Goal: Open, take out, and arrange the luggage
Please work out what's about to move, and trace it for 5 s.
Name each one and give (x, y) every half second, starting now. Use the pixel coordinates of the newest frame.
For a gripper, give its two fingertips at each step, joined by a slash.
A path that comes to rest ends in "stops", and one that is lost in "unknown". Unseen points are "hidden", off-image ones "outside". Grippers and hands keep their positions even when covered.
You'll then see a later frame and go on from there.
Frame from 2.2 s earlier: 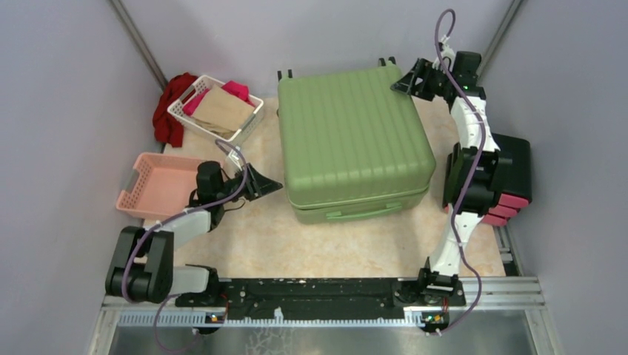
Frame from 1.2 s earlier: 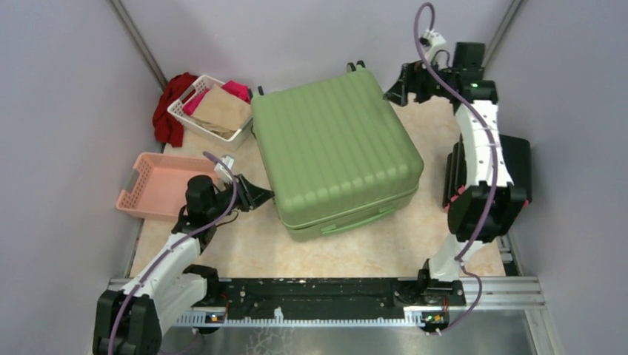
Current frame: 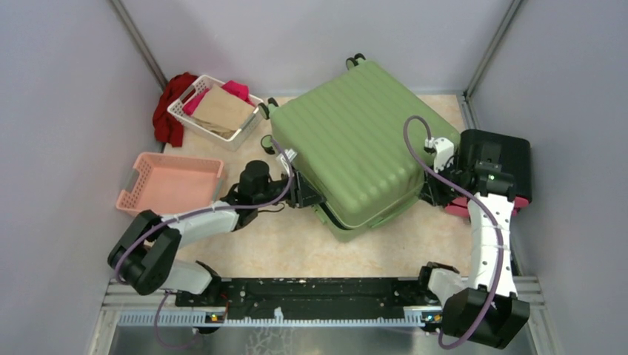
green hard-shell suitcase: (359, 146) (356, 143) (352, 137) (351, 132) (352, 132) (352, 132) (352, 133) (350, 135) stops
left gripper: (325, 197)/(323, 201) (302, 190)/(300, 194) (284, 184)/(281, 189) (267, 139)/(264, 146) (259, 105)/(256, 115) (263, 102)/(259, 114) (262, 103)/(259, 115) (260, 120)/(256, 135) (263, 150)/(261, 163) (270, 170)/(265, 183) (267, 183)/(261, 193)
right gripper: (419, 192)/(422, 197) (420, 175)/(423, 180) (425, 153)/(428, 158) (423, 153)/(427, 159) (410, 172)/(416, 179) (410, 173)/(416, 179) (405, 177)/(410, 182) (411, 170)/(416, 174) (420, 147)/(424, 152) (425, 119)/(431, 125) (419, 98)/(432, 116)

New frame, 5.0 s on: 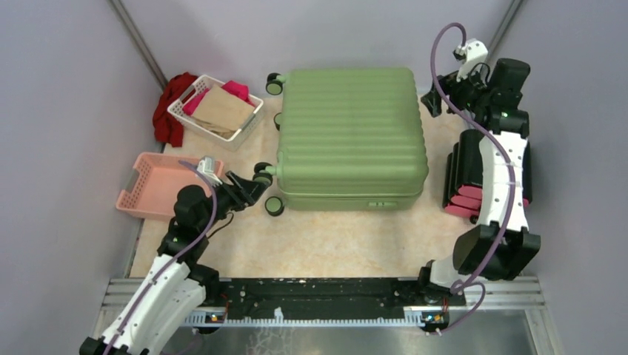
left gripper: (267, 181)/(261, 192) (252, 179)/(261, 189) (240, 178)/(261, 188) (246, 194)/(261, 200) (263, 209)/(261, 214) (268, 204)/(265, 210) (271, 197)/(275, 207) (278, 196)/(284, 208) (286, 201)/(292, 207) stops
right gripper: (421, 98)/(433, 116) (369, 103)/(376, 131) (315, 116)/(316, 150) (271, 149)/(273, 172) (252, 167)/(257, 183) (251, 168)/(264, 183) (253, 169)/(266, 184) stops

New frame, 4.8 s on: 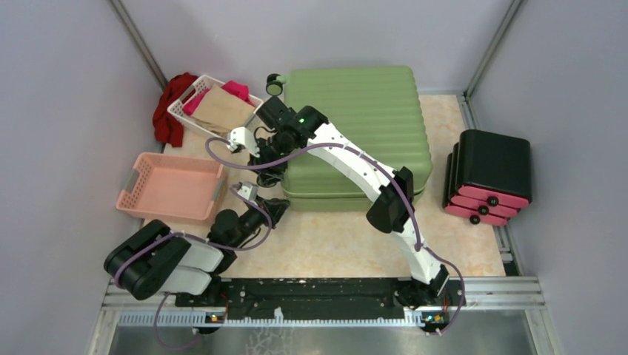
green hard-shell suitcase: (354, 139) (354, 139) (354, 139) (356, 140) (357, 140) (359, 140) (362, 140) (365, 140) (368, 142) stops
left gripper: (287, 199)/(290, 204) (288, 199)/(290, 203) (289, 198)/(290, 202) (288, 199)/(289, 203) (287, 197)/(289, 201) (288, 189)/(289, 193) (290, 179)/(291, 184) (288, 171)/(289, 176) (282, 163)/(282, 168) (277, 160)/(277, 165) (285, 179)/(285, 183)
right gripper: (257, 172)/(270, 186) (257, 172)/(270, 186) (257, 172)/(270, 186) (260, 173)/(273, 188) (263, 175)/(276, 190) (268, 177)/(280, 192) (277, 176)/(289, 191) (287, 176)/(299, 191) (296, 181)/(309, 195) (304, 186)/(318, 200) (306, 189)/(319, 203)

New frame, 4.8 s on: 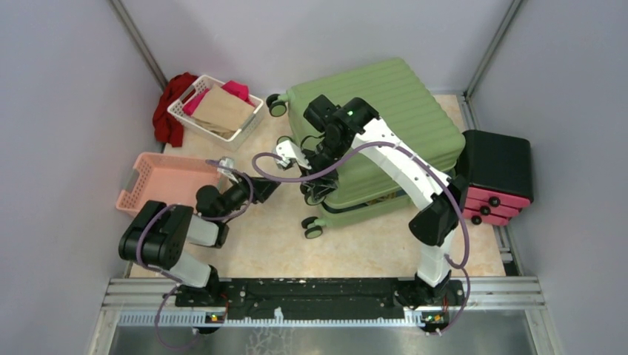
left gripper: (281, 180)/(280, 184) (295, 176)/(294, 181) (304, 173)/(304, 178) (304, 170)/(304, 175) (302, 170)/(302, 175) (296, 162)/(296, 167) (289, 144)/(289, 149) (287, 129)/(288, 133) (286, 115)/(287, 120) (275, 123)/(274, 128) (264, 145)/(267, 154)

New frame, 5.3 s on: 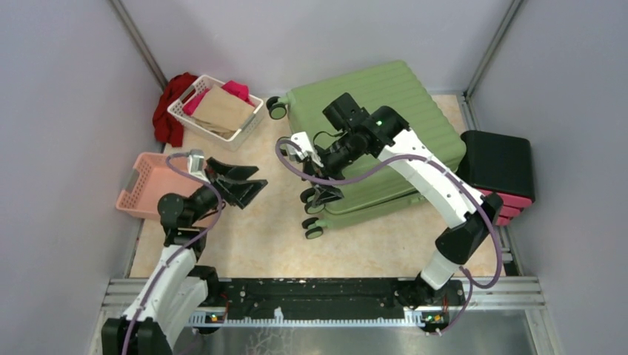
green hard-shell suitcase: (371, 145) (371, 145) (371, 145) (371, 145) (370, 142) (369, 137) (367, 132) (367, 122) (365, 114) (363, 106) (361, 104)
left gripper: (259, 168)/(268, 181) (293, 195)/(303, 224) (304, 185)/(317, 214) (317, 189)/(320, 208) (312, 165)/(312, 180) (297, 121)/(297, 134) (282, 77)/(281, 88) (279, 57)/(276, 69) (275, 48)/(272, 58) (258, 57)/(254, 69) (255, 106)/(252, 116)
right gripper: (303, 177)/(314, 204) (358, 151)/(359, 182) (372, 160)/(370, 189) (374, 159)/(371, 188) (381, 148)/(380, 175) (395, 129)/(395, 154) (408, 110)/(410, 132) (386, 97)/(389, 116) (383, 79)/(388, 96) (377, 47)/(380, 64) (369, 26)/(372, 43)

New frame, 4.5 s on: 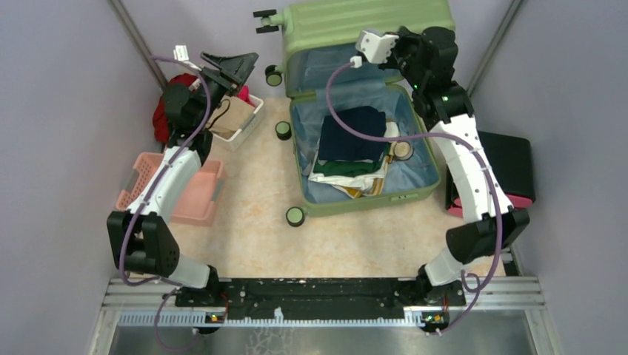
green hard-shell suitcase: (363, 106) (361, 104) (359, 102) (358, 102) (357, 102) (352, 102) stops
left gripper: (258, 53)/(254, 66) (255, 102)/(252, 112) (252, 151)/(249, 159) (253, 165)/(249, 172) (251, 170)/(248, 177) (250, 172)/(247, 179) (250, 173)/(247, 179) (257, 171)/(256, 176) (262, 169)/(262, 174) stops
right gripper: (378, 48)/(381, 66) (370, 27)/(373, 44) (362, 6)/(365, 23) (364, 3)/(367, 19) (366, 3)/(369, 19) (375, 10)/(369, 32) (385, 20)/(371, 46) (407, 120)/(402, 141) (423, 144)/(416, 166) (469, 160)/(466, 181) (525, 197)/(523, 214)

